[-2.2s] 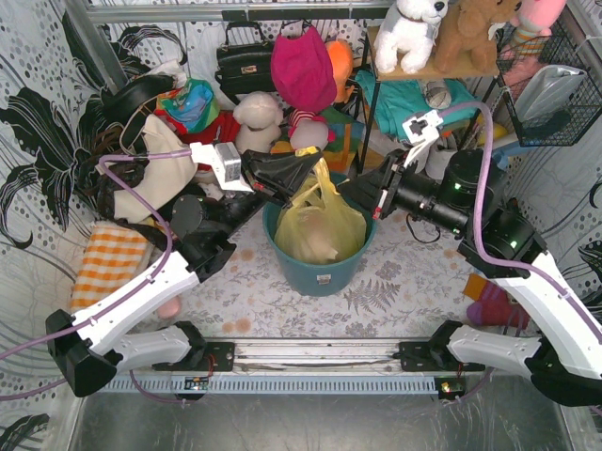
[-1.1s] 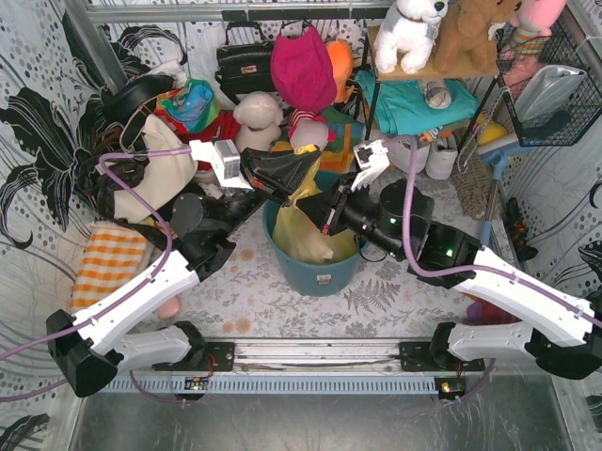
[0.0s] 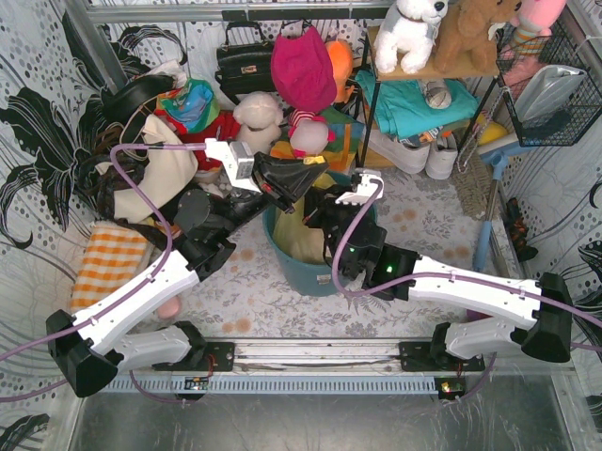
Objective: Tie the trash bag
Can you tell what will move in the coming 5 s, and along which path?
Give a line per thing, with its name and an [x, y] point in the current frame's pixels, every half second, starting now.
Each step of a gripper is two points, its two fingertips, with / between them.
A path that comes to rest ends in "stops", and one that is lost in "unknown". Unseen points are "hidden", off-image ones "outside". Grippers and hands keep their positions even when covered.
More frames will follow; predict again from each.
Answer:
left gripper: [329, 165]/[326, 162] [322, 173]/[311, 156] [293, 168]/[274, 149] [289, 180]/[273, 165] [308, 198]/[301, 184] [303, 198]/[302, 193] [298, 199]/[294, 192] [300, 201]/[289, 187] [300, 205]/[299, 202] [299, 212]/[298, 209] [294, 204]/[291, 185]
right gripper: [306, 192]/[309, 188] [320, 188]/[325, 184] [324, 185]/[328, 181] [323, 186]/[328, 181] [321, 183]/[325, 179] [318, 181]/[323, 177] [311, 180]/[315, 177] [308, 179]/[312, 176] [304, 177]/[308, 174] [311, 176]/[314, 172] [314, 170]/[318, 166]

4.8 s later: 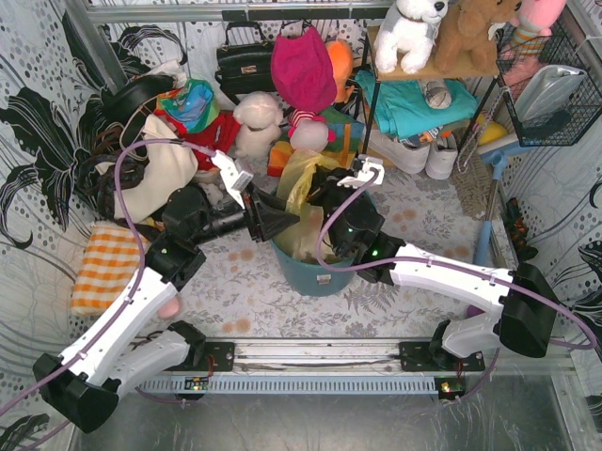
yellow trash bag: [315, 210] [314, 210] [314, 210] [315, 213] [316, 216] [316, 220] [315, 222] stops
left gripper: [300, 219]/[291, 205] [284, 181]/[292, 156] [289, 153]/[291, 139] [297, 168]/[294, 162] [297, 198]/[295, 190] [294, 212]/[292, 205] [292, 219]/[290, 212] [289, 222]/[287, 215] [276, 199]/[264, 191] [281, 202]/[273, 195] [290, 210]/[287, 206]
right gripper: [314, 170]/[318, 166] [314, 169]/[317, 166] [313, 170]/[317, 167] [311, 174]/[314, 171] [305, 177]/[309, 173] [297, 182]/[301, 179] [290, 183]/[293, 180] [291, 182]/[294, 180] [295, 184]/[298, 181] stops

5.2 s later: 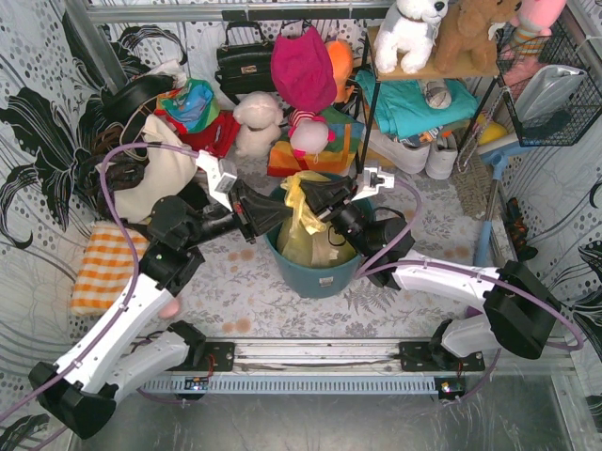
left gripper: [293, 212]/[292, 210] [299, 217]/[295, 207] [295, 227]/[290, 217] [276, 208]/[266, 196] [280, 187]/[278, 183] [277, 191]/[277, 183] [281, 194]/[281, 184] stops

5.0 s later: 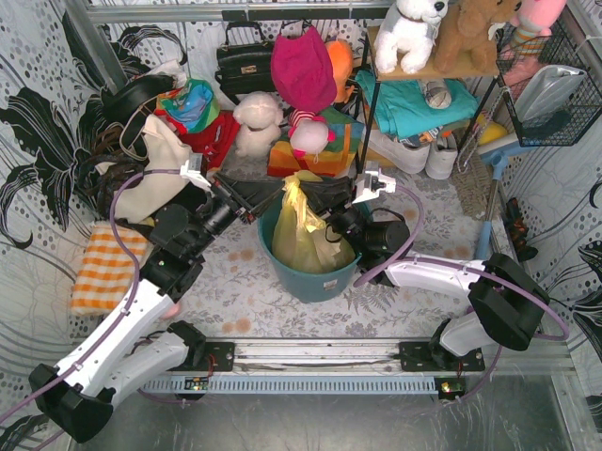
left gripper: [284, 191]/[284, 182] [285, 183]/[283, 180] [280, 179]/[278, 176] [280, 178]/[279, 175] [283, 178]/[281, 175] [284, 179]/[282, 176] [285, 179]/[284, 177] [286, 179]/[285, 177] [284, 177]/[282, 174] [280, 171]/[278, 168] [269, 167]/[267, 164]
right gripper: [296, 186]/[298, 182] [298, 183]/[300, 177] [295, 188]/[298, 181] [298, 195]/[302, 186] [303, 208]/[308, 198] [301, 220]/[305, 209] [296, 224]/[300, 210] [298, 223]/[301, 211] [305, 222]/[307, 216] [312, 222]/[314, 218] [318, 232]/[320, 229]

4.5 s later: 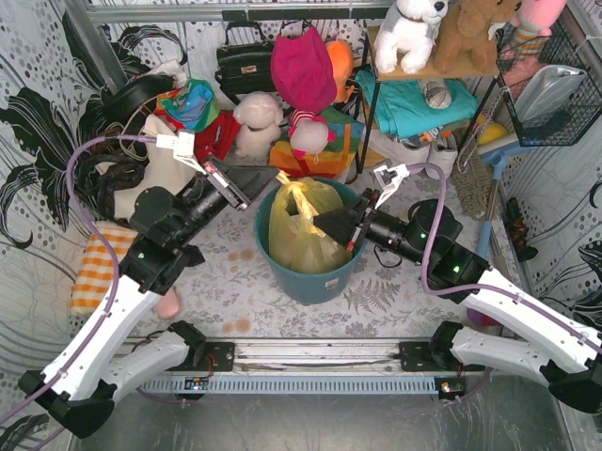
left gripper: [279, 171]/[277, 168] [268, 167]/[267, 164] [263, 175]/[261, 168] [259, 186]/[257, 175] [266, 181]/[266, 172] [286, 170]/[284, 166] [287, 175]/[285, 171] [289, 176]/[286, 171] [292, 186]/[279, 173] [284, 191]/[290, 168] [288, 186]/[288, 155]
right gripper: [312, 222]/[314, 218] [318, 233]/[320, 230] [331, 252]/[333, 250] [346, 274]/[347, 272] [346, 271]/[350, 267] [309, 214]/[326, 201] [287, 192]/[294, 180] [290, 178]/[294, 173] [295, 173]/[298, 168] [291, 173]/[294, 170] [288, 178]/[291, 174]

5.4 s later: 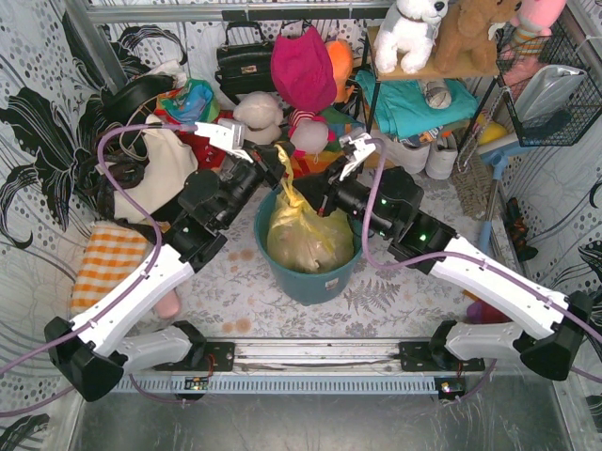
left gripper: [280, 179]/[293, 146] [280, 182]/[279, 161] [281, 186]/[279, 167] [279, 189]/[277, 169] [282, 193]/[280, 173] [288, 207]/[294, 184] stops
right gripper: [292, 183]/[294, 180] [313, 222]/[329, 212] [316, 247]/[321, 217] [323, 238]/[329, 230] [341, 246]/[346, 240] [346, 272]/[353, 255] [338, 266]/[345, 249] [333, 255]/[338, 248] [323, 262]/[328, 257] [312, 274]/[316, 269] [301, 286]/[305, 280]

